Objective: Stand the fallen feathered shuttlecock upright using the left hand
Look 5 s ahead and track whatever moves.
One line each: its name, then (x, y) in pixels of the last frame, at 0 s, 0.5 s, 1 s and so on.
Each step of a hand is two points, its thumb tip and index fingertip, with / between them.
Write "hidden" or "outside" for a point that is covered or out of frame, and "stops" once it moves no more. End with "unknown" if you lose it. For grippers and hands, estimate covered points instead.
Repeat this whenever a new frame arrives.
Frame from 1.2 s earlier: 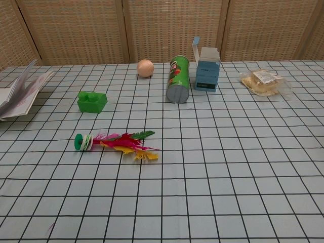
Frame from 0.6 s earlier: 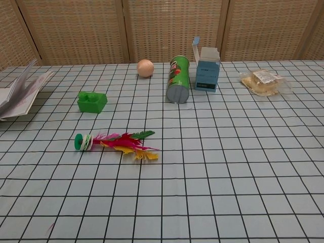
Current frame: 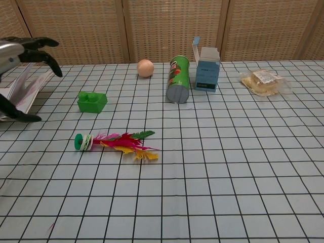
feathered shuttlecock: (116, 144) (116, 144) (116, 144) (116, 144) (116, 144) (116, 144) (116, 144) (115, 140) (110, 124) (103, 109) (98, 107)
left robot hand: (40, 119)/(61, 76) (107, 140)/(121, 110) (129, 147)/(140, 126) (128, 143)/(135, 130) (129, 146)/(134, 136) (130, 148)/(133, 140) (127, 146)/(129, 140) (124, 140)/(126, 133) (117, 118)/(121, 105) (95, 105)/(103, 89) (89, 105)/(96, 87)

